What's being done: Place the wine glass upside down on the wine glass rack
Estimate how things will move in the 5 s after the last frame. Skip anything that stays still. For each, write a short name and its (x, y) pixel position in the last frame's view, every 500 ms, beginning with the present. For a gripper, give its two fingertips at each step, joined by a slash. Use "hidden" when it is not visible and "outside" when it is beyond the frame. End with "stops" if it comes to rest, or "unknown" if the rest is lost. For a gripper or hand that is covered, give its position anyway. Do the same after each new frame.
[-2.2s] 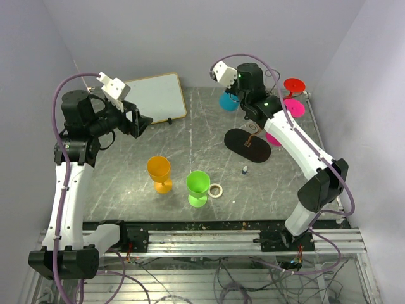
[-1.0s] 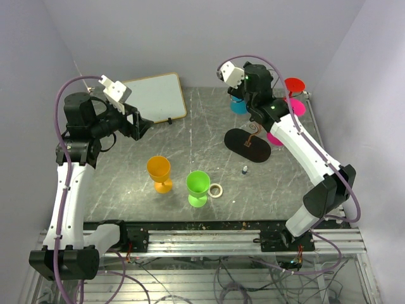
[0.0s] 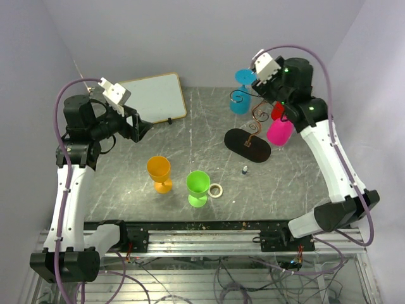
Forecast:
orange wine glass: (160, 173) (160, 173) (160, 173) (160, 173) (160, 175) (159, 166) (157, 152) (160, 129) (173, 115) (179, 104) (180, 97)
robot's left gripper: (137, 111)/(152, 124) (152, 133)/(162, 147) (155, 151)/(160, 161) (157, 156)/(160, 162) (158, 162)/(158, 162) (155, 158)/(155, 158) (151, 141)/(151, 141) (152, 115)/(152, 115) (161, 103)/(161, 103) (165, 90)/(165, 90) (164, 84)/(164, 84)
robot's right gripper: (268, 86)/(282, 72) (277, 92)/(292, 76) (271, 101)/(283, 86) (272, 103)/(284, 89) (273, 104)/(285, 90) (274, 105)/(287, 91) (274, 106)/(287, 92) (271, 107)/(283, 92) (263, 101)/(273, 87) (255, 95)/(264, 83) (236, 98)/(244, 87)

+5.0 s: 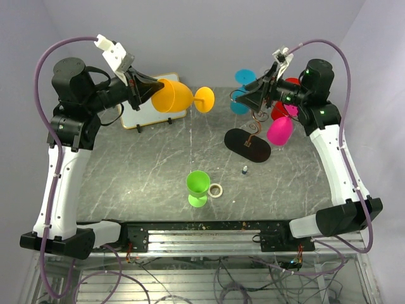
orange wine glass: (180, 97) (178, 92) (177, 91) (176, 92) (179, 94) (191, 94) (217, 92) (242, 109) (248, 134) (252, 144) (247, 146)
robot's left gripper: (164, 84)/(164, 84) (164, 80)/(164, 80) (163, 79)/(163, 79) (163, 79)/(163, 79) (162, 83)/(164, 86) (151, 89)/(163, 106) (135, 100)/(153, 119) (108, 97)/(133, 105) (104, 95)/(129, 100) (106, 97)/(129, 104) (104, 99)/(125, 103)
robot's right gripper: (236, 98)/(245, 87) (222, 99)/(227, 91) (205, 98)/(209, 93) (198, 96)/(200, 94) (201, 92)/(202, 92) (218, 84)/(218, 83) (246, 79)/(247, 78) (273, 97)/(274, 96) (277, 112)/(277, 110) (278, 120)/(279, 119) (271, 123)/(271, 122)

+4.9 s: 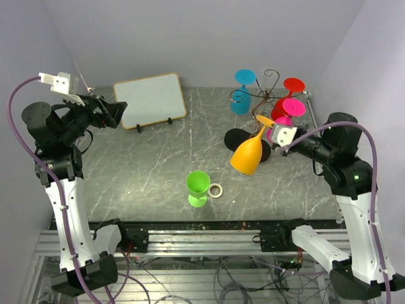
orange wine glass: (251, 149) (237, 138) (236, 121) (237, 115) (231, 114) (225, 113) (232, 115) (236, 115) stops
robot's left gripper: (104, 97)/(125, 102) (102, 101)/(123, 104) (98, 101)/(120, 103) (98, 101)/(120, 103) (98, 100)/(120, 103) (98, 100)/(120, 102) (103, 95)/(125, 100) (118, 97)/(139, 105) (124, 98)/(144, 107) (135, 104)/(153, 116) (164, 122)/(176, 137)
robot's right gripper: (271, 126)/(271, 125) (259, 115)/(259, 114) (257, 100)/(257, 99) (256, 95)/(256, 94) (248, 92)/(248, 91) (238, 92)/(238, 91) (243, 95)/(244, 94) (248, 93)/(248, 91) (247, 100)/(248, 97) (247, 104)/(249, 94) (249, 112)/(255, 89)

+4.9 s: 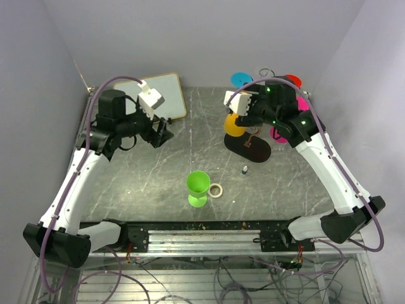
green wine glass: (198, 187) (198, 187) (198, 187) (197, 188) (194, 183) (190, 162) (190, 130) (191, 110) (192, 90) (191, 86) (190, 85)
robot's left gripper: (160, 119)/(174, 135) (184, 138)/(192, 156) (190, 148)/(196, 165) (199, 168)/(200, 178) (199, 175)/(199, 175) (186, 149)/(186, 149) (179, 111)/(179, 111) (183, 78)/(183, 78) (180, 72)/(180, 72) stops
robot's right gripper: (248, 111)/(253, 90) (259, 109)/(269, 86) (265, 109)/(277, 86) (283, 109)/(299, 86) (287, 111)/(305, 90) (292, 116)/(314, 97) (280, 114)/(295, 99) (250, 105)/(256, 93) (222, 98)/(226, 89) (216, 91)/(218, 88) (213, 88)/(214, 86)

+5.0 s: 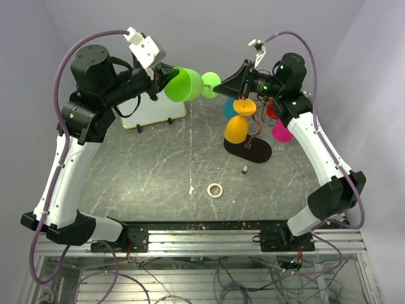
green wine glass: (190, 85) (190, 85) (192, 88) (209, 83) (239, 107) (269, 135) (276, 133) (277, 129) (269, 127) (263, 129) (262, 134)
robot's left gripper: (179, 70)/(179, 70) (180, 72)/(180, 72) (182, 74)/(183, 75) (176, 74)/(187, 90) (153, 75)/(170, 96) (142, 82)/(160, 100) (138, 82)/(157, 100) (137, 82)/(155, 99) (136, 83)/(155, 100) (136, 84)/(155, 100) (137, 86)/(156, 102)
robot's right gripper: (213, 88)/(214, 87) (212, 88)/(213, 86) (214, 85)/(215, 84) (231, 76)/(231, 76) (260, 79)/(260, 78) (296, 112)/(296, 111) (307, 114)/(308, 113) (295, 102)/(295, 100) (283, 100)/(283, 99) (274, 103)/(274, 102) (272, 108)/(272, 107)

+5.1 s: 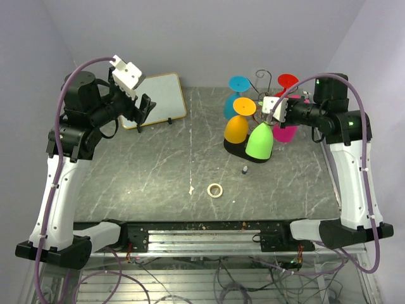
robot's left gripper: (138, 86)/(156, 103) (138, 87)/(156, 104) (138, 89)/(156, 106) (139, 90)/(156, 108) (139, 91)/(156, 108) (140, 92)/(156, 110) (140, 93)/(157, 111) (140, 94)/(156, 112) (140, 95)/(156, 113) (132, 94)/(151, 110) (109, 91)/(135, 102)
robot's right gripper: (272, 109)/(273, 108) (276, 114)/(277, 112) (280, 115)/(280, 114) (280, 115)/(281, 114) (280, 117)/(280, 116) (279, 119)/(280, 116) (281, 122)/(282, 116) (284, 124)/(285, 117) (290, 128)/(293, 118) (305, 124)/(319, 108) (310, 120)/(335, 101)

